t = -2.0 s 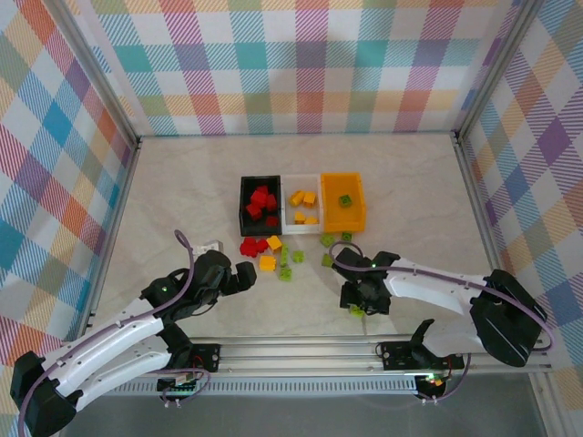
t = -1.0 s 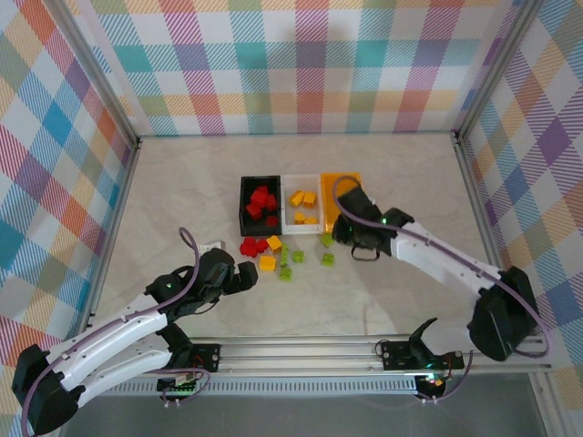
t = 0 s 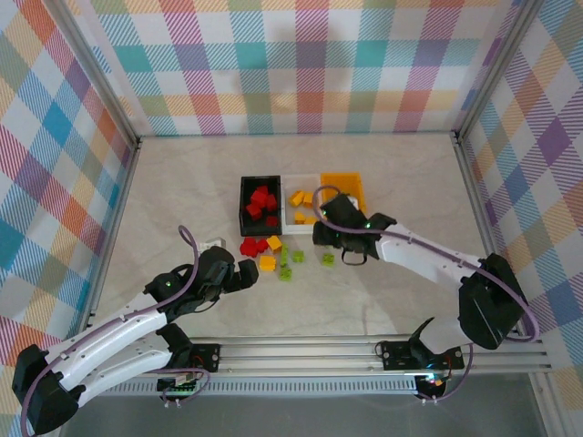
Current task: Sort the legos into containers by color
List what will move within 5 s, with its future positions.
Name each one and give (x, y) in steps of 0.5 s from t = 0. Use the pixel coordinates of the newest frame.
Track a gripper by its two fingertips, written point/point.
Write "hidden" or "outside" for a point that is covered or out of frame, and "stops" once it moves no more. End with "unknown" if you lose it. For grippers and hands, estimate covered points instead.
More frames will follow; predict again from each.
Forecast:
small green lego brick: (327, 259) hidden hidden hidden hidden (334, 196) (334, 196) hidden hidden (334, 196) (334, 196)
small green lego brick: (285, 274) (285, 274) (285, 274) (285, 274) hidden hidden hidden hidden (353, 210) (349, 207) (347, 205)
robot's left gripper: (220, 276)/(251, 269) (220, 277)/(251, 269) (223, 275)/(254, 268) (234, 274)/(266, 270) (267, 276)/(294, 278) (279, 268)/(298, 272) (286, 272)/(296, 274) (327, 208)/(337, 208) (339, 193)/(359, 193) (307, 196)/(341, 196) (244, 269)/(275, 268)
robot's right gripper: (321, 232)/(346, 234) (320, 259)/(339, 259) (324, 239)/(333, 240) (330, 189)/(345, 192) (331, 195)/(355, 201) (339, 199)/(364, 205) (344, 205)/(368, 211) (357, 237)/(380, 245) (354, 247)/(377, 254) (347, 245)/(369, 252) (341, 240)/(362, 247)

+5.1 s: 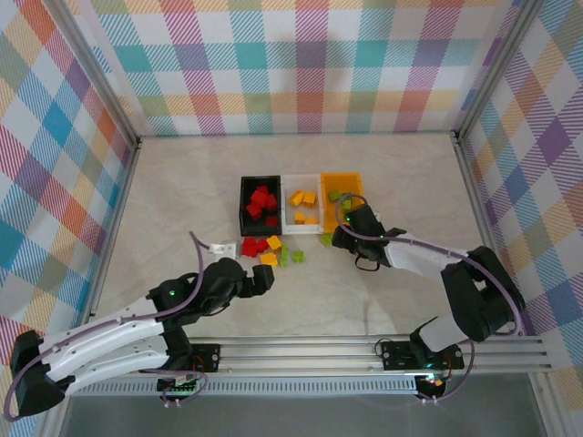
small green lego brick: (327, 239) (327, 239) (327, 239) (327, 239) (327, 239) hidden hidden hidden hidden (332, 214) hidden
robot's left gripper: (238, 272)/(268, 269) (232, 274)/(262, 270) (228, 273)/(258, 269) (226, 274)/(257, 270) (224, 275)/(255, 271) (223, 274)/(255, 271) (223, 274)/(254, 270) (223, 275)/(254, 271) (225, 275)/(257, 273) (225, 274)/(258, 271) (228, 267)/(261, 264)
robot's right gripper: (339, 238)/(360, 245) (341, 235)/(354, 239) (344, 244)/(353, 247) (333, 194)/(342, 197) (326, 202)/(349, 208) (320, 243)/(343, 248) (320, 235)/(342, 241) (329, 238)/(340, 241) (330, 214)/(342, 217) (330, 188)/(345, 192) (325, 197)/(347, 203)

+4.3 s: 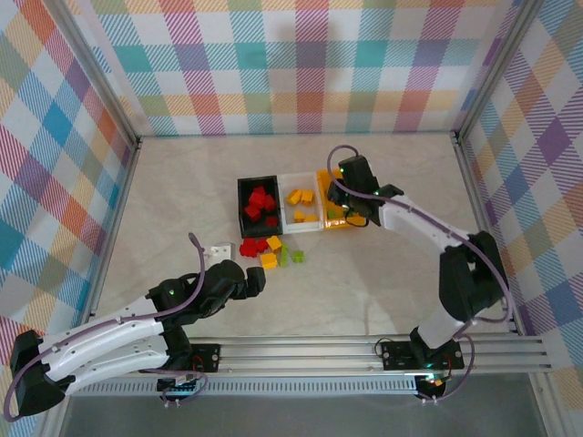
long red lego brick: (248, 249) hidden hidden hidden hidden hidden hidden hidden hidden (264, 218) (264, 218)
robot's left gripper: (226, 274)/(258, 272) (228, 271)/(261, 270) (230, 258)/(259, 253) (235, 248)/(257, 244) (225, 253)/(246, 249) (223, 261)/(251, 257) (232, 251)/(248, 249) (233, 240)/(248, 237) (250, 204)/(266, 201) (245, 219)/(276, 215) (247, 259)/(276, 257)
robot's right gripper: (334, 191)/(345, 194) (323, 186)/(345, 193) (329, 215)/(351, 220) (332, 212)/(354, 218) (333, 214)/(355, 220) (335, 215)/(357, 221) (337, 215)/(359, 222) (339, 220)/(360, 227) (341, 223)/(362, 230) (343, 229)/(365, 236) (345, 232)/(367, 240)

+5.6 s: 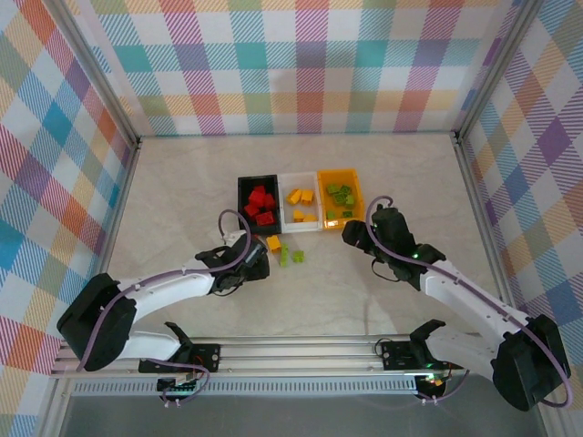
robot's left gripper: (232, 268)/(260, 264) (234, 265)/(266, 262) (236, 264)/(268, 261) (239, 266)/(266, 264) (249, 261)/(262, 260) (286, 202)/(299, 201) (293, 195)/(309, 195) (260, 208)/(293, 204) (221, 262)/(253, 255) (219, 262)/(250, 254) (225, 265)/(257, 259)
robot's right gripper: (349, 229)/(370, 237) (351, 235)/(373, 243) (351, 235)/(373, 244) (351, 235)/(373, 243) (351, 235)/(373, 243) (350, 239)/(372, 248) (340, 247)/(362, 253) (311, 256)/(333, 258) (290, 255)/(309, 254) (297, 254)/(306, 254) (322, 219)/(331, 220)

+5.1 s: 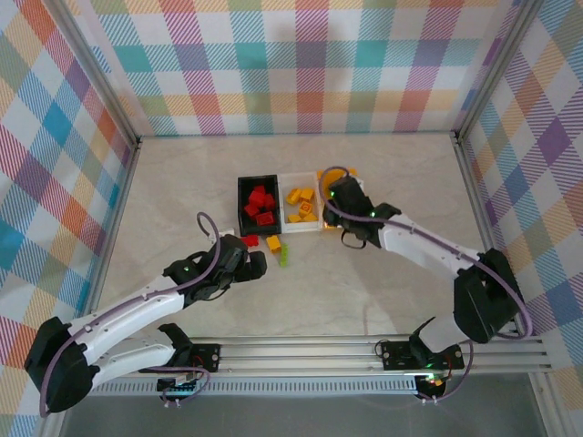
long green lego brick: (284, 256) hidden hidden hidden hidden hidden (342, 198) stops
robot's left gripper: (227, 265)/(259, 260) (250, 266)/(280, 268) (275, 259)/(291, 263) (284, 261)/(287, 262) (332, 204)/(335, 204) (331, 189)/(347, 188) (275, 204)/(308, 202) (206, 257)/(238, 247) (203, 262)/(235, 252) (204, 263)/(236, 253) (211, 259)/(244, 250)
robot's right gripper: (329, 210)/(339, 211) (327, 195)/(349, 200) (338, 207)/(361, 212) (346, 218)/(368, 224) (354, 239)/(376, 247) (349, 241)/(370, 247) (305, 257)/(329, 254) (267, 251)/(290, 246) (275, 249)/(284, 247) (289, 210)/(299, 209) (286, 202)/(310, 202)

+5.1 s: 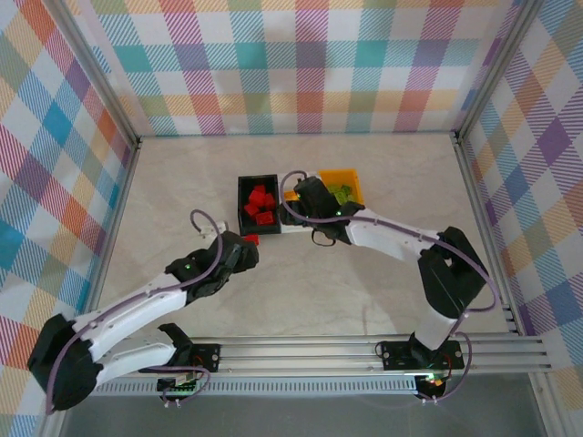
small red lego brick: (241, 243) hidden hidden hidden hidden hidden hidden hidden hidden hidden (255, 202)
small red lego brick: (252, 240) hidden hidden hidden (325, 285) (330, 288) (333, 290) (333, 290) (333, 290) (333, 290) hidden
robot's left gripper: (216, 255)/(248, 247) (231, 245)/(261, 241) (241, 241)/(263, 239) (262, 254)/(283, 255) (254, 266)/(283, 266) (256, 272)/(275, 273) (264, 265)/(274, 265) (257, 203)/(267, 201) (251, 191)/(274, 187) (257, 194)/(292, 191) (213, 245)/(247, 236)
robot's right gripper: (286, 210)/(310, 209) (296, 223)/(321, 222) (302, 219)/(327, 219) (309, 225)/(334, 225) (314, 231)/(339, 232) (317, 231)/(343, 232) (322, 233)/(347, 235) (326, 242)/(352, 244) (329, 262)/(355, 264) (325, 280)/(350, 280) (326, 292)/(337, 291)

